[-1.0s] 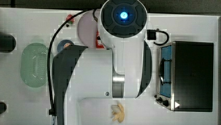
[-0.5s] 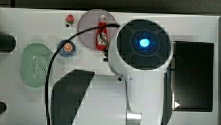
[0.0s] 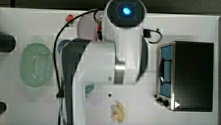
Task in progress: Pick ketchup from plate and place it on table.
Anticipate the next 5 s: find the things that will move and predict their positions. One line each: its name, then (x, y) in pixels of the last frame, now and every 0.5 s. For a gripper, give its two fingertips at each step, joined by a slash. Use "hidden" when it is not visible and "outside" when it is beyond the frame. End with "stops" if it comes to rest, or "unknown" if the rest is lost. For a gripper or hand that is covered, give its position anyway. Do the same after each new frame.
gripper: (122, 55)/(106, 41) (112, 51)/(97, 45) (113, 45)/(98, 43) (113, 35)/(99, 33) (110, 34)/(96, 34) (108, 33)/(98, 33) (108, 37)/(99, 37) (115, 28)/(104, 27) (131, 37)/(118, 35) (129, 63)/(118, 61) (123, 79)/(113, 77)

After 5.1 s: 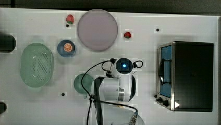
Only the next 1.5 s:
gripper: (123, 80)/(113, 77) (127, 69)/(113, 64) (131, 50)/(116, 40) (131, 41)/(114, 26)

